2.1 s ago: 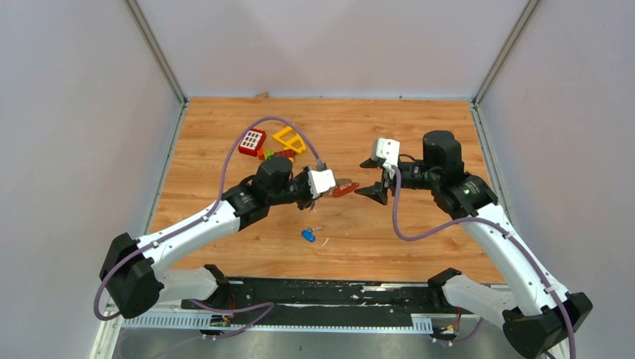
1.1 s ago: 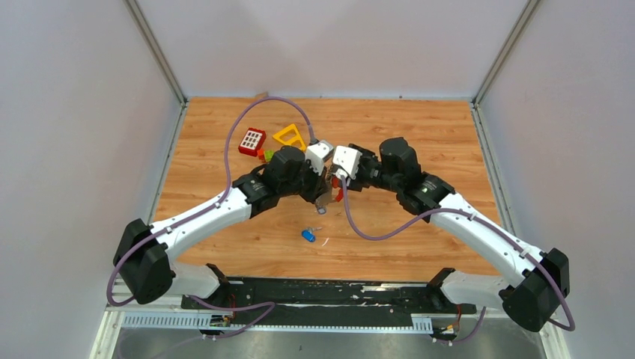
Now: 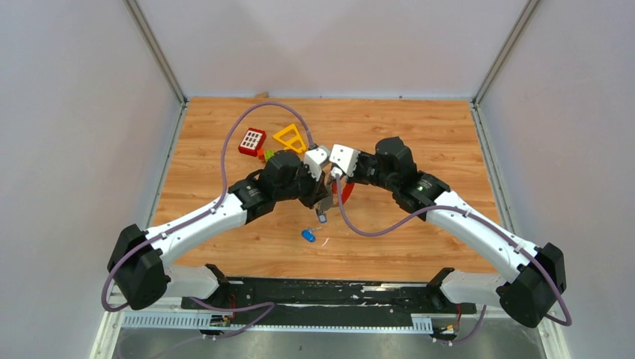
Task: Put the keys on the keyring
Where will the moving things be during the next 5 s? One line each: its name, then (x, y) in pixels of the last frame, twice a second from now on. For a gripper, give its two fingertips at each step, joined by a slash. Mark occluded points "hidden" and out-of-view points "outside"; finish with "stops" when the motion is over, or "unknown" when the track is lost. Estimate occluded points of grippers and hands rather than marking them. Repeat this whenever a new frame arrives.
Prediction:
robot's right gripper: (343, 161)/(343, 160) (352, 164)/(355, 156) (337, 198)/(339, 170) (331, 196)/(330, 189) (334, 191)/(333, 189) (335, 189)/(334, 186) (336, 189)/(336, 185) (339, 191)/(338, 186) (340, 189)/(340, 186) stops

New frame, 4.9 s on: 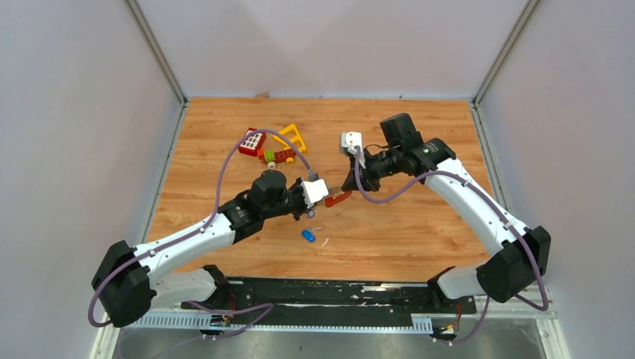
red-handled metal keyring with keys: (333, 196) (333, 197) (339, 192) (377, 197) (391, 200) stops
robot's left gripper: (321, 197)/(321, 197) (319, 199)/(319, 199) (316, 186)/(321, 197) (317, 171)/(323, 194) (315, 181)/(321, 207) (315, 187)/(322, 213) (315, 190)/(322, 215) stops
robot's right gripper: (343, 188)/(344, 187) (345, 186)/(345, 185) (347, 176)/(347, 175) (344, 169)/(345, 168) (389, 194)/(398, 179) (399, 200)/(406, 193) (413, 194)/(422, 187) (416, 192)/(421, 183) (415, 196)/(418, 188) (415, 200)/(416, 195) (416, 202)/(417, 199)

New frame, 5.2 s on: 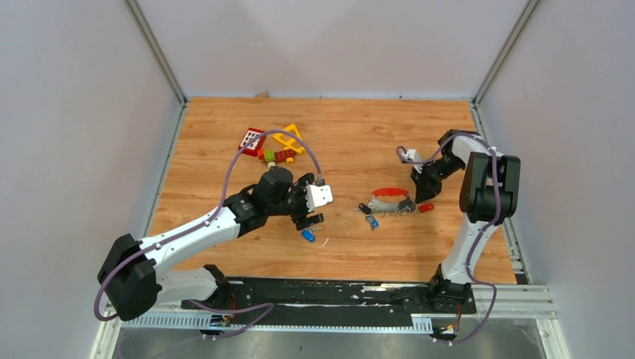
red-handled metal keyring with keys: (390, 201) (390, 201) (390, 201) (390, 201) (391, 198) (389, 193) (372, 193) (351, 199) (344, 200) stops
robot's left gripper: (316, 193)/(322, 217) (316, 193)/(322, 217) (316, 193)/(322, 217) (316, 193)/(322, 217) (316, 193)/(321, 218) (320, 183)/(325, 207) (334, 170)/(338, 193) (339, 183)/(339, 194) (335, 183)/(335, 192) (340, 188)/(340, 191) (341, 187)/(341, 189)
robot's right gripper: (417, 202)/(417, 201) (416, 204)/(416, 203) (415, 208)/(415, 207) (415, 207)/(415, 206) (417, 199)/(417, 199) (409, 179)/(409, 179) (368, 179)/(368, 178) (344, 174)/(344, 173) (340, 183)/(340, 182) stops

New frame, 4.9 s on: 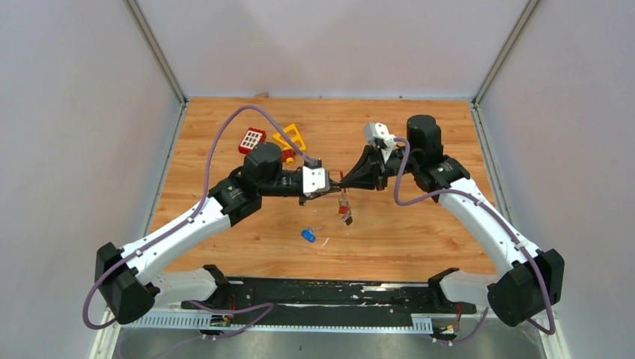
red-handled metal keyring with keys: (343, 198) (340, 201) (341, 197) (342, 199) (341, 199) (335, 197) (328, 197) (327, 208) (327, 203) (326, 204) (326, 198)
robot's left gripper: (341, 187)/(341, 189) (341, 188)/(341, 188) (341, 187)/(341, 187) (341, 185)/(341, 186) (341, 185)/(341, 186) (338, 186)/(338, 186) (326, 181)/(326, 181) (325, 194)/(325, 194) (326, 196)/(326, 196) (325, 195)/(325, 195) (320, 185)/(321, 193)
robot's right gripper: (339, 184)/(339, 183) (339, 184)/(339, 183) (339, 183)/(339, 182) (339, 182)/(339, 182) (339, 184)/(339, 183) (340, 188)/(339, 181) (338, 194)/(337, 183) (333, 192)/(332, 181) (326, 193)/(326, 188) (326, 192)/(326, 191) (328, 188)/(328, 188)

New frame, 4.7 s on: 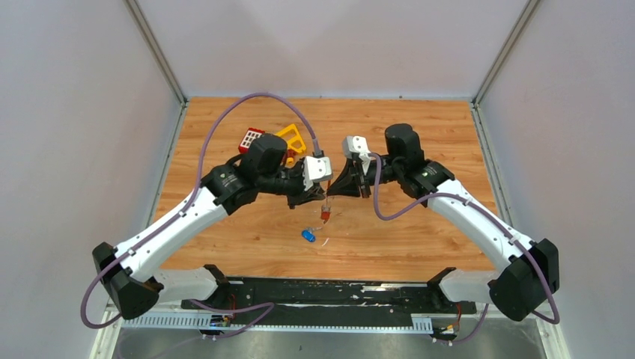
robot's right gripper: (327, 192)/(326, 191) (328, 185)/(328, 185) (329, 185)/(329, 184) (330, 185)/(330, 183) (333, 189)/(332, 179) (327, 196)/(326, 187) (330, 197)/(329, 189) (328, 194)/(328, 188) (329, 196)/(328, 192) (327, 199)/(327, 196) (327, 199)/(327, 198)

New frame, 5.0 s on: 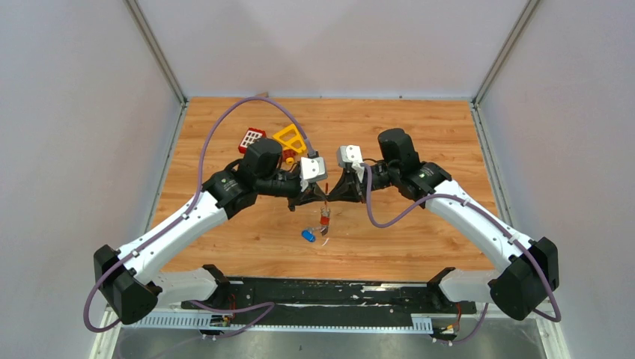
red-handled metal keyring with keys: (325, 207) (328, 207) (336, 205) (347, 201) (362, 203) stops
key with blue tag: (310, 234) (310, 234) (310, 234) (310, 234) (310, 234) (310, 234) (310, 234) (310, 234) (310, 234) (309, 233) (308, 220)
robot's left gripper: (326, 199)/(326, 199) (326, 188)/(327, 194) (317, 175)/(321, 195) (312, 183)/(314, 204) (306, 213)/(304, 225) (303, 222)/(304, 231) (305, 224)/(306, 231) (305, 225)/(306, 231) (305, 227)/(306, 231) (305, 229)/(305, 229) (309, 220)/(309, 220)
robot's right gripper: (327, 199)/(327, 198) (329, 194)/(329, 193) (336, 190)/(336, 189) (349, 189)/(349, 188) (366, 189)/(366, 188) stops

